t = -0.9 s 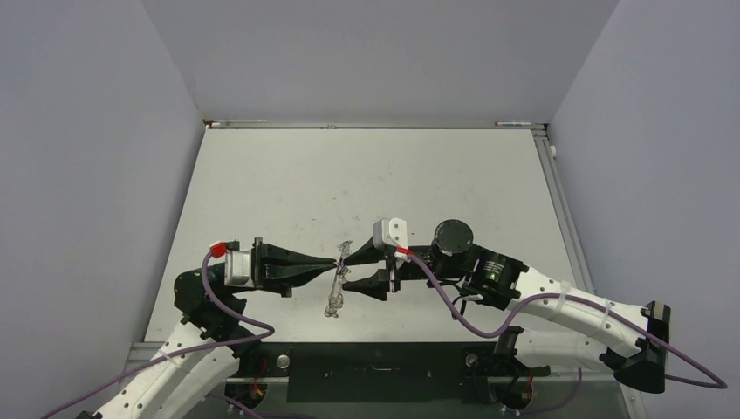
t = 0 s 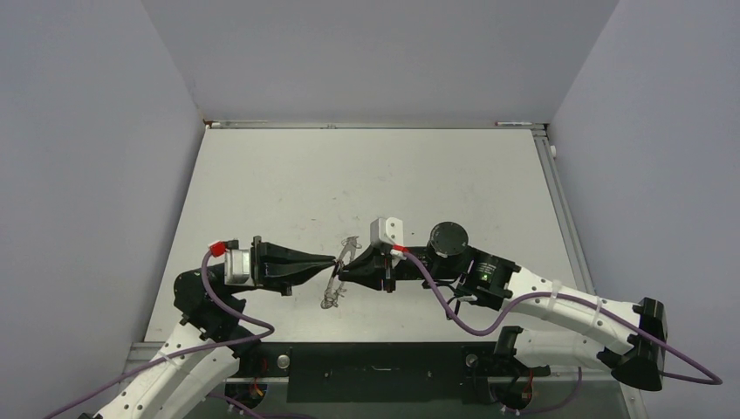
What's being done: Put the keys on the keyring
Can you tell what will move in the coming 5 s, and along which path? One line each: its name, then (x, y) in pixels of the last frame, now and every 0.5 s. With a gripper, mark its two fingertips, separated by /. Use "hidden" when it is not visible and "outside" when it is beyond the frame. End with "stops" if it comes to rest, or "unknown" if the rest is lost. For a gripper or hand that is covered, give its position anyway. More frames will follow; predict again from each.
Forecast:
flat metal ring disc with small keyrings: (340, 272) (338, 276) (343, 270) (348, 269) (351, 270) (351, 267) (348, 257) (343, 236) (347, 265) (348, 275) (346, 265)
key with black head: (340, 269) (344, 265) (347, 263) (350, 258) (354, 254) (362, 252) (368, 252) hidden hidden (358, 293) (361, 289)
robot's left gripper: (334, 257)/(335, 260) (337, 252)/(337, 255) (339, 248)/(340, 251) (342, 247)/(343, 250) (345, 248)/(345, 250) (337, 227)/(348, 264) (290, 196)/(323, 226) (259, 191)/(299, 208) stops
robot's right gripper: (339, 274)/(339, 270) (345, 263)/(346, 259) (353, 265)/(354, 260) (356, 250)/(357, 246) (355, 248)/(356, 243) (358, 245)/(359, 241) (357, 246)/(358, 242) (346, 220)/(348, 216) (337, 238)/(339, 235) (354, 280)/(355, 277) (359, 290)/(369, 268)

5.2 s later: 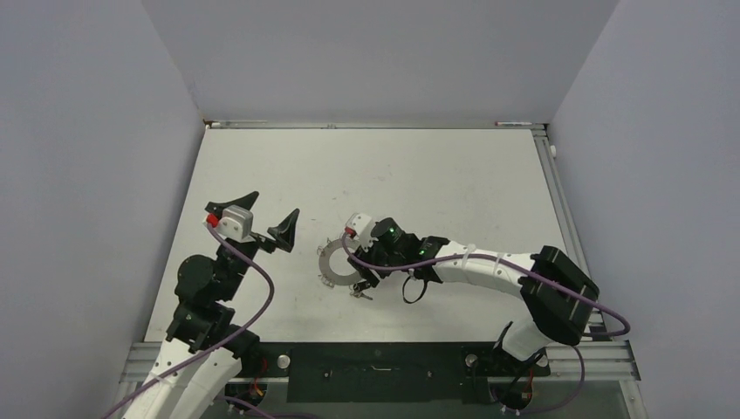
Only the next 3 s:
robot's left gripper: (257, 191)/(297, 208) (265, 190)/(303, 207) (285, 192)/(320, 199) (269, 201)/(305, 198) (254, 194)/(292, 193) stops
robot's right gripper: (361, 275)/(375, 255) (369, 253)/(387, 239) (393, 231)/(425, 220) (431, 216)/(470, 220) (411, 226)/(450, 221) (450, 189)/(489, 197) (496, 206)/(527, 219)

